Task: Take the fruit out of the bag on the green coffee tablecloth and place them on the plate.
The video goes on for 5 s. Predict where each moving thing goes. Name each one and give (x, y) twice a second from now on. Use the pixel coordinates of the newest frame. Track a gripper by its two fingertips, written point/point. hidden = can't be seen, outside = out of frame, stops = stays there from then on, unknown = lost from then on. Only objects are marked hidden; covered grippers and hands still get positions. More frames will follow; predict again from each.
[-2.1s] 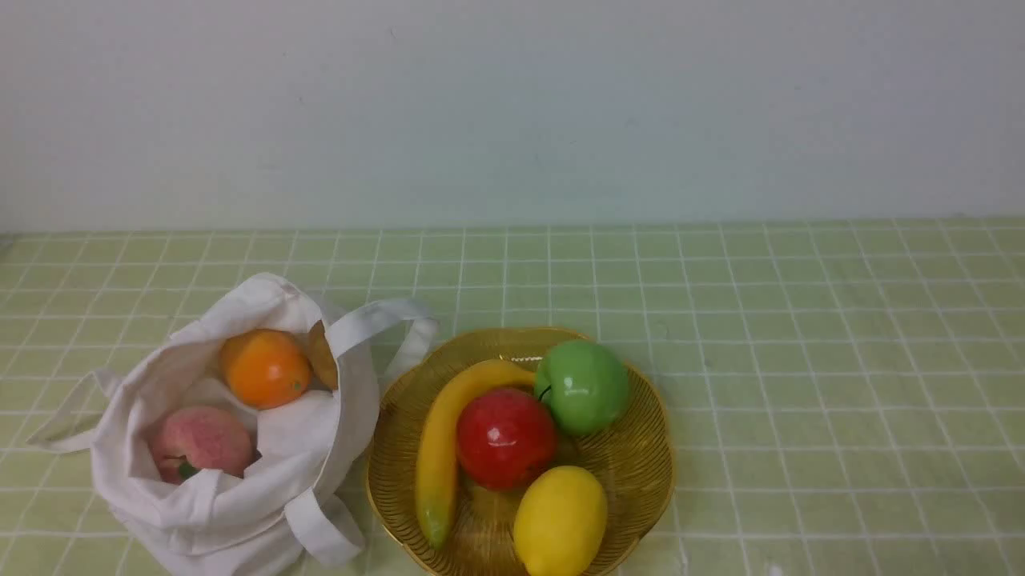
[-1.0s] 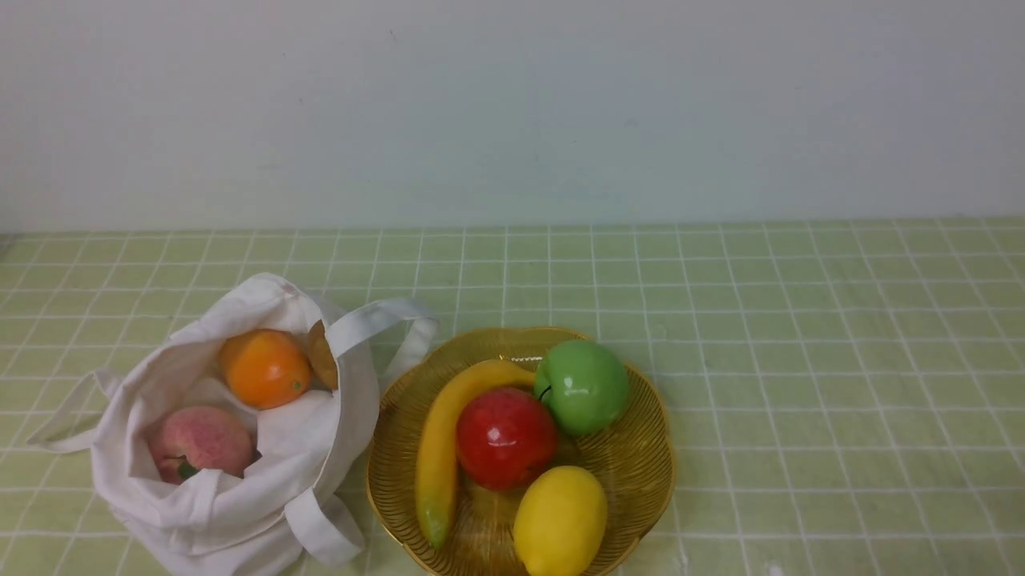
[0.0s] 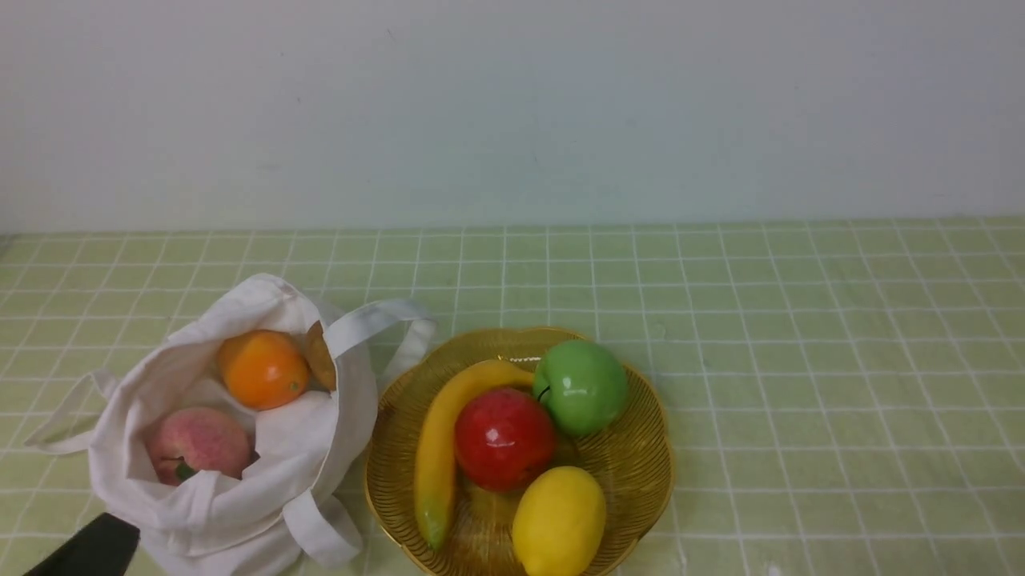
brown kiwi fruit: (325, 355) (325, 355) (325, 355) (325, 357) (321, 355) (317, 350) (322, 350) (326, 351) (330, 353) (322, 340) (278, 344)
robot's left gripper: (115, 532)/(115, 532) (211, 435)/(211, 435) (235, 369)/(266, 364) (269, 373)/(317, 366) (302, 364)/(348, 364) (288, 324)/(334, 331) (270, 337)/(314, 345) (307, 338)/(350, 337) (308, 356)/(366, 353) (315, 358)/(359, 356) (247, 322)/(297, 332)

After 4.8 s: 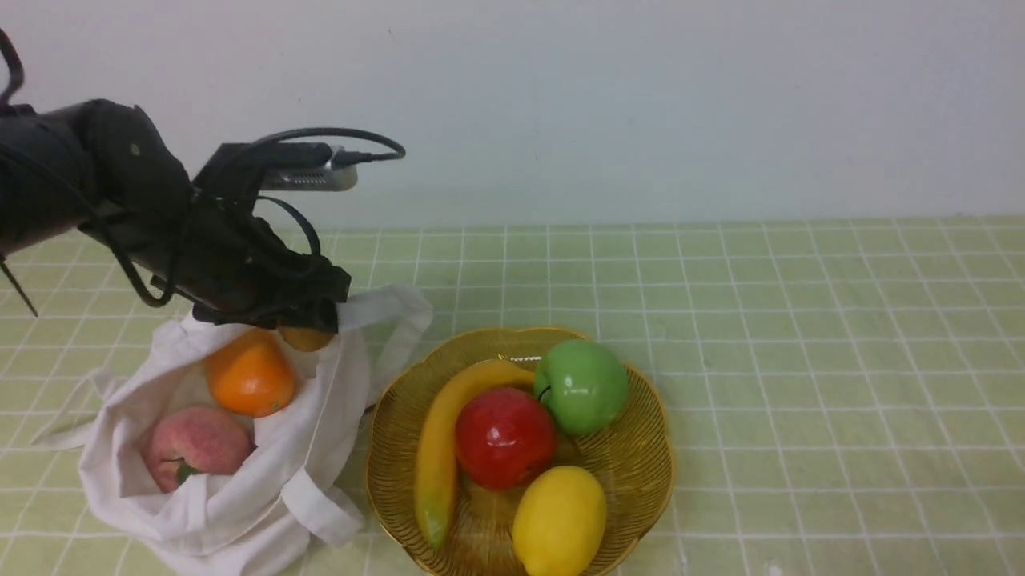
brown kiwi fruit: (304, 320) (239, 381) (319, 374) (421, 359) (473, 369) (510, 384) stops
robot's left gripper: (284, 318)/(332, 322) (213, 360)/(264, 374) (248, 388)/(300, 394) (461, 361)/(508, 369) (475, 344)/(525, 357) (473, 358)/(544, 372) (503, 195)/(515, 199) (133, 290)/(133, 290) (166, 511)/(166, 511) outside (82, 560)/(82, 560)

